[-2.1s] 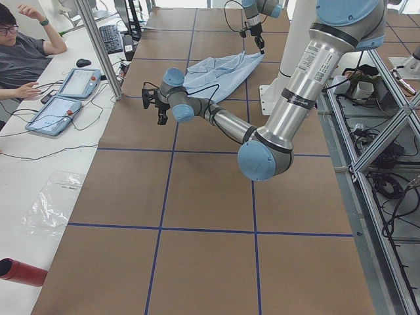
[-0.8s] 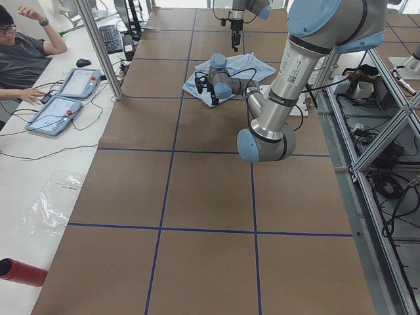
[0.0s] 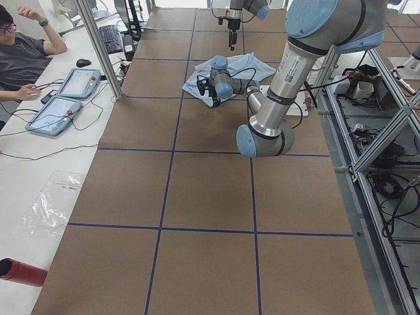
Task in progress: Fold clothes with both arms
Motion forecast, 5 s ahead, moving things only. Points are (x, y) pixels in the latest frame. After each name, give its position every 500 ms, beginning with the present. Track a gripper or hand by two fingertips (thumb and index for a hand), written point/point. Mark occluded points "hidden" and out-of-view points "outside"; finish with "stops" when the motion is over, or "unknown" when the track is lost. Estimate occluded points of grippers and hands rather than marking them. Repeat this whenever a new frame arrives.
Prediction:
light blue shirt: (228, 76) (228, 76) (227, 76) (221, 80) (212, 84) (200, 88) (190, 92) stops
human hand on the right: (20, 14)/(18, 11) (20, 15)/(18, 11) (20, 15)/(18, 12) (20, 16)/(18, 12) (20, 16)/(18, 12) (20, 17)/(18, 13) (26, 23)/(25, 20) (60, 58)/(64, 59) (61, 50)/(60, 47) (51, 36)/(48, 32) (41, 24)/(39, 20)
robot's left gripper: (214, 107)/(210, 97) (215, 108)/(212, 99) (214, 102)/(214, 101) (203, 101)/(203, 101) (177, 100)/(177, 100) (156, 102)/(156, 102) (151, 105)/(150, 102) (153, 109)/(152, 97) (170, 109)/(169, 95) (180, 106)/(178, 91) (182, 106)/(180, 92)
robot's right gripper: (232, 51)/(230, 48) (232, 51)/(230, 47) (231, 50)/(229, 47) (228, 51)/(227, 47) (226, 52)/(225, 48) (224, 52)/(223, 49) (222, 54)/(221, 51) (218, 61)/(217, 56) (222, 76)/(221, 69) (229, 88)/(227, 78) (232, 89)/(228, 79)

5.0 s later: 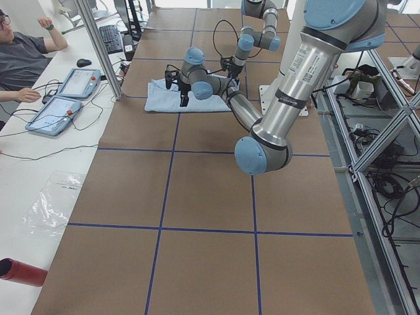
robot's left gripper: (181, 106)/(180, 92) (183, 107)/(182, 93) (187, 106)/(185, 92) (189, 104)/(187, 90) (189, 104)/(187, 90) (189, 105)/(187, 91) (188, 107)/(186, 93) (188, 107)/(186, 93) (188, 105)/(186, 91) (203, 100)/(200, 86) (235, 103)/(230, 90)
robot's right gripper: (232, 89)/(228, 80) (231, 89)/(228, 79) (226, 83)/(222, 73) (229, 69)/(225, 58) (221, 68)/(217, 59) (209, 78)/(206, 67) (204, 82)/(201, 71) (200, 75)/(197, 64) (196, 61)/(193, 51) (203, 57)/(200, 48) (216, 59)/(214, 51)

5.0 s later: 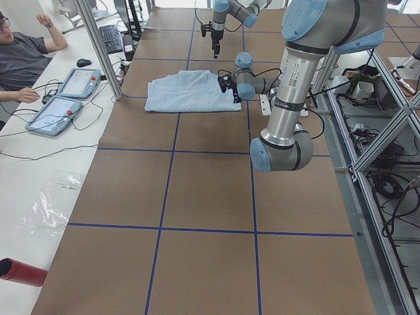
human hand on the right: (40, 22)/(37, 16) (40, 21)/(37, 17) (40, 21)/(37, 17) (41, 20)/(37, 16) (41, 19)/(37, 16) (53, 30)/(52, 29) (67, 43)/(68, 44) (80, 56)/(84, 58) (78, 56)/(82, 59) (76, 57)/(80, 60) (75, 57)/(79, 60)
robot's left gripper: (235, 103)/(230, 90) (243, 110)/(238, 98) (242, 111)/(237, 102) (241, 111)/(237, 104) (240, 111)/(237, 105) (240, 109)/(237, 104) (239, 108)/(238, 105) (236, 106)/(236, 106) stops
robot's right gripper: (216, 59)/(214, 51) (224, 65)/(222, 57) (226, 66)/(226, 59) (227, 66)/(226, 59) (227, 66)/(226, 59) (227, 66)/(226, 59) (227, 66)/(226, 59) (230, 70)/(231, 63) (232, 80)/(237, 74) (231, 83)/(237, 77) (232, 84)/(239, 77)

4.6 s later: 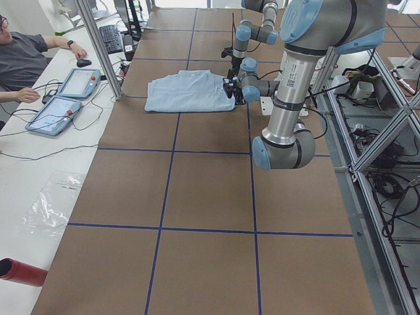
light blue shirt: (192, 93) (192, 93) (192, 93) (192, 93) (192, 92) (192, 92) (194, 91) (206, 91) (207, 93) stops
robot's left gripper: (236, 105)/(236, 105) (236, 105)/(236, 105) (236, 105)/(236, 105) (236, 105)/(236, 105) (235, 105)/(235, 105) (235, 104)/(235, 104) (239, 97)/(239, 97) (256, 91)/(256, 91) (263, 87)/(263, 87) (241, 88)/(241, 88) (214, 93)/(214, 93)
robot's right gripper: (231, 83)/(238, 77) (232, 84)/(239, 77) (233, 85)/(240, 78) (234, 86)/(239, 80) (236, 84)/(236, 83) (235, 82)/(235, 82) (236, 78)/(236, 78) (250, 71)/(250, 71) (252, 68)/(252, 68) (234, 67)/(234, 67) (214, 69)/(214, 69)

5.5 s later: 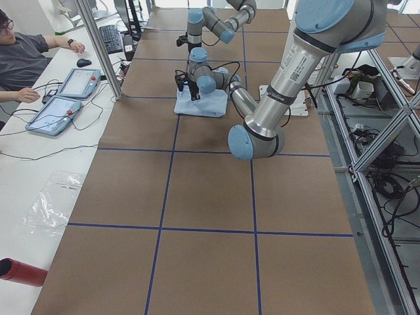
robot's left gripper: (193, 100)/(193, 100) (186, 100)/(186, 100) (184, 100)/(184, 100) (182, 103)/(180, 98) (177, 108)/(173, 96) (170, 123)/(172, 108) (152, 151)/(160, 137) (152, 201)/(167, 184) (156, 221)/(171, 202) (166, 231)/(179, 210) (170, 231)/(179, 209)
robot's right gripper: (195, 72)/(195, 72) (185, 77)/(185, 77) (182, 79)/(182, 79) (179, 79)/(181, 77) (174, 74)/(180, 68) (174, 51)/(177, 44) (180, 24)/(179, 16) (195, 12)/(192, 6) (202, 11)/(199, 6) (200, 7)/(200, 1) (201, 7)/(201, 1)

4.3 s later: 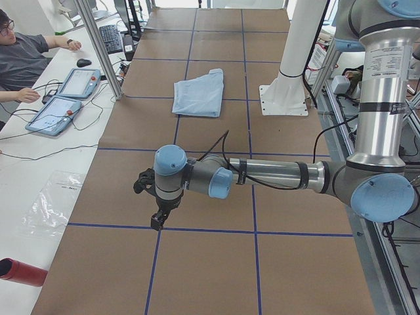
robot's left gripper: (161, 228)/(175, 208) (170, 231)/(179, 209) (171, 231)/(179, 208) (174, 233)/(181, 210) (176, 230)/(181, 207) (177, 229)/(181, 206) (177, 228)/(181, 205) (178, 225)/(182, 202) (180, 220)/(184, 197) stops

